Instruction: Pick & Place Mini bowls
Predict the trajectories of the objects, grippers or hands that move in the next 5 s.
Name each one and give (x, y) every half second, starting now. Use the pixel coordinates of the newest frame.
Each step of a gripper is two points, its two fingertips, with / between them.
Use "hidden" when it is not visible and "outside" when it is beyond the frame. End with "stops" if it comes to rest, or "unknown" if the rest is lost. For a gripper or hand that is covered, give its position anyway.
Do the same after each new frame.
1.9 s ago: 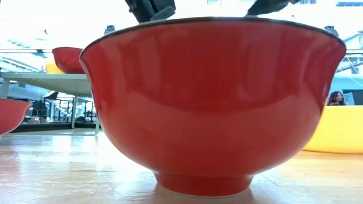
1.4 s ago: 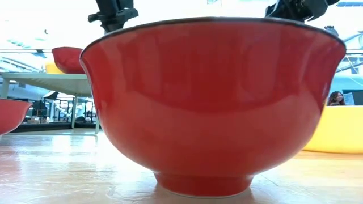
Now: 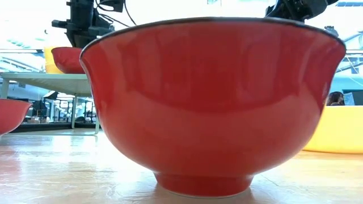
red ceramic bowl: (0, 118) (0, 118) (0, 118) (0, 118) (0, 118) (0, 118) (0, 118) (0, 118) (1, 117) (7, 111) (95, 40)
yellow plastic bowl: (61, 56) (61, 59) (61, 63) (60, 66) (60, 66) (60, 66) (60, 66) (60, 66) hidden (60, 66) (60, 66)
robot's left gripper: (80, 60)/(81, 61) (80, 61)/(81, 61) (79, 59)/(84, 61) (102, 54)/(108, 52) (125, 30)/(131, 23) (70, 41)/(79, 32) (6, 61)/(22, 58) outside outside outside (103, 47)/(104, 46)
robot's right gripper: (249, 35)/(247, 37) (250, 34)/(247, 37) (251, 33)/(248, 37) (251, 33)/(248, 37) (251, 33)/(248, 37) (251, 33)/(248, 37) (252, 34)/(248, 37) (252, 35)/(248, 37) (252, 35)/(248, 37) (254, 42)/(249, 44) (246, 31)/(242, 32)

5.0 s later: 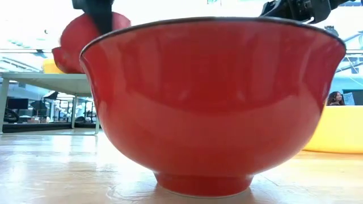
red ceramic bowl: (95, 40) (129, 19) (119, 20) (108, 29) (92, 39) (73, 45) (68, 52) (69, 51) (71, 51) (74, 51) (74, 53)
robot's left gripper: (103, 47)/(104, 46) (136, 23)/(136, 22) (130, 20)/(131, 20) (125, 29)/(126, 29) (101, 33)/(101, 32) (81, 46)/(81, 46) (73, 54)/(74, 54) (74, 54)/(74, 54) (77, 54)/(78, 54) (81, 51)/(83, 51) (95, 34)/(98, 31)

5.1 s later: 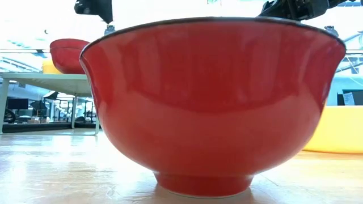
red ceramic bowl: (211, 102) (211, 102) (211, 102) (211, 102) (211, 102) (211, 102) (208, 66) (204, 20) (151, 22) (97, 34) (94, 37)
robot's left gripper: (108, 27)/(110, 23) (164, 13)/(167, 4) (166, 69)/(171, 60) (163, 79)/(171, 65) (179, 65)/(192, 38) (178, 106)/(194, 77) (166, 125)/(172, 110) (178, 82)/(179, 81) (151, 26)/(152, 25) (81, 31)/(82, 31) (82, 35)/(83, 35)
robot's right gripper: (245, 27)/(241, 30) (245, 28)/(242, 31) (245, 27)/(242, 32) (245, 27)/(242, 33) (245, 27)/(243, 33) (246, 28)/(243, 34) (248, 33)/(245, 38) (248, 33)/(245, 38) (250, 40)/(247, 43) stops

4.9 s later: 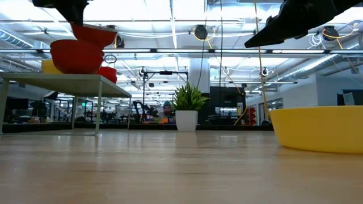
red ceramic bowl: (94, 36) (94, 42) (91, 46) (87, 50) (83, 54) (81, 51) stops
robot's left gripper: (81, 33)/(82, 32) (83, 39)/(84, 39) (82, 40)/(82, 40) (81, 42)/(82, 42) (72, 52)/(73, 52) (67, 50)/(73, 50) (62, 46)/(73, 44) (127, 9)/outside outside outside outside
robot's right gripper: (251, 42)/(248, 45) (254, 46)/(250, 50) (256, 51)/(252, 54) (256, 50)/(252, 54) (257, 53)/(253, 56) (257, 52)/(253, 55) stops

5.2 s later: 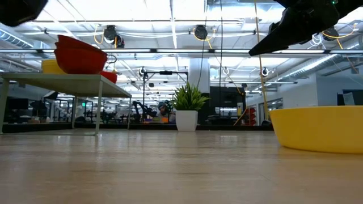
red ceramic bowl: hidden hidden hidden hidden hidden (110, 25) (164, 11) (140, 12) (121, 16) (105, 24) (88, 31)
robot's left gripper: outside outside outside outside outside outside outside outside (136, 5)/(137, 5) (123, 2)/(123, 1) (99, 23)/(100, 22)

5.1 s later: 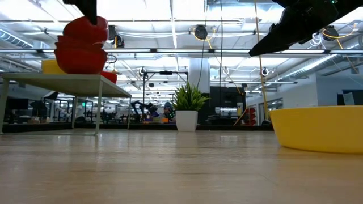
red ceramic bowl: (85, 33) (83, 36) (81, 42) (81, 46) stops
yellow plastic bowl: (331, 129) (331, 129) (331, 129) (331, 129) (331, 129) (331, 129) (329, 128) (283, 107) (224, 93) (191, 102) (180, 114)
robot's left gripper: (96, 25)/(97, 25) (87, 27)/(87, 27) (88, 29)/(89, 27) (99, 26)/(101, 24) outside outside outside outside outside outside outside
robot's right gripper: (255, 49)/(252, 54) (255, 49)/(252, 54) (255, 49)/(252, 54) (256, 48)/(253, 54) outside/(343, 57) outside outside (346, 115)/(346, 115) (229, 88)/(229, 88) (198, 109)/(198, 109) (185, 118)/(185, 118)

